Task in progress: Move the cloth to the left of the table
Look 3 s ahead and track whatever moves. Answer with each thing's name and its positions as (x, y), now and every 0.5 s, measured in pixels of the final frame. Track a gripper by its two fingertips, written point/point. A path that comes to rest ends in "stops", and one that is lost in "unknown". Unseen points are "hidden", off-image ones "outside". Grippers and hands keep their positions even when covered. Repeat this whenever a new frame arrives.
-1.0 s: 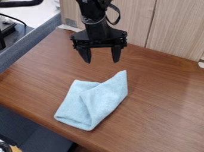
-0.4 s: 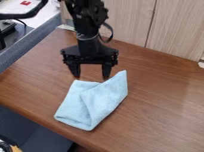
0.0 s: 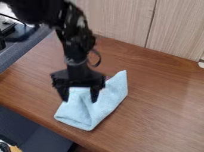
light blue cloth: (91, 101) (93, 95) (95, 89) (101, 75) (105, 69) stops
black robot gripper: (66, 102)/(94, 102) (69, 102)/(95, 102) (73, 103)/(96, 101) (80, 86)/(101, 85) (84, 76)/(106, 77) (82, 58)/(106, 59) (80, 55)/(103, 54)

